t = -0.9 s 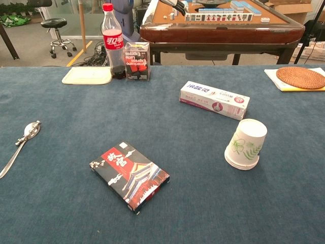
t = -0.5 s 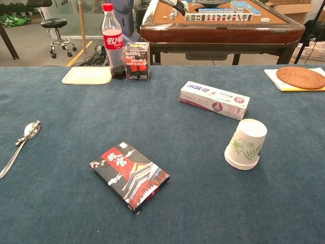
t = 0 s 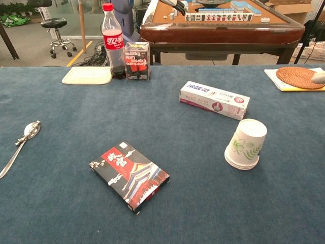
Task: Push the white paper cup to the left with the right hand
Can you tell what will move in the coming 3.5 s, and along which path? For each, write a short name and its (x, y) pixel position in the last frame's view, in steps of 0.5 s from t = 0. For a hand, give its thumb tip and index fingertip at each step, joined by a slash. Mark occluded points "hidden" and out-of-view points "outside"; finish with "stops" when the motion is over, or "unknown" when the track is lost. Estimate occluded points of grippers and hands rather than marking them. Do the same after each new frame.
white paper cup with green leaf print: (245, 144) (245, 144) (241, 143) (228, 138) (211, 131) (195, 124) (188, 121) (188, 121)
right robot hand: (324, 140)/(312, 80) (290, 148)/(266, 91) (261, 151)/(232, 96) (243, 146)/(216, 94) (224, 139)/(200, 90) (207, 133)/(186, 86) (218, 131)/(196, 81) outside

